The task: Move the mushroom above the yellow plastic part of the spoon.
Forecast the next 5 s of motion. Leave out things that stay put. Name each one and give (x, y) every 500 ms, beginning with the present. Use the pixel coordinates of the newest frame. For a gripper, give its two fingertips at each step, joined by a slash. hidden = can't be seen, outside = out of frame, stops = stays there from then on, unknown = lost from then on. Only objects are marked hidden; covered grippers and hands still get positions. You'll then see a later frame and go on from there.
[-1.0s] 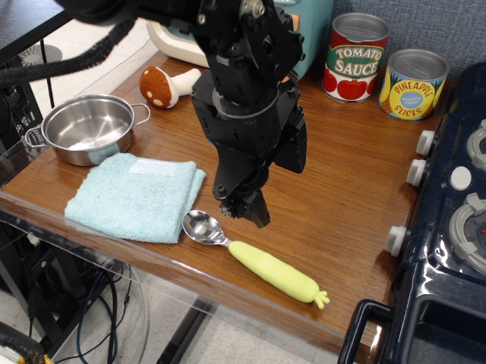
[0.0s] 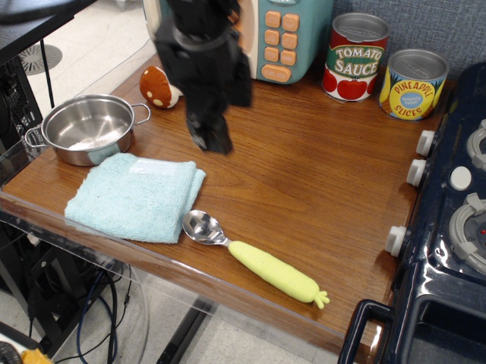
plush toy mushroom: (167, 86) (167, 86) (167, 86) (168, 87) (163, 85) (158, 77) (144, 45) (230, 86) (312, 149) (327, 210) (322, 240)
black robot gripper: (202, 148)/(226, 152) (172, 106)/(190, 108) (156, 85)/(170, 84) (151, 94)/(160, 90) (149, 93)/(156, 89) (142, 84)/(151, 82) (125, 54)/(137, 52) (200, 104)/(216, 103) (271, 167)/(289, 166) (285, 225)/(306, 222) (285, 253)/(305, 249)

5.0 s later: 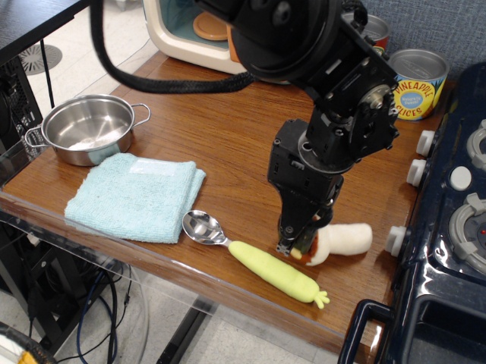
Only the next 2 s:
black robot gripper: (285, 253)/(305, 249) (275, 241)/(294, 246) (265, 211)/(287, 219) (256, 177)/(281, 185) (254, 171)/(280, 178)

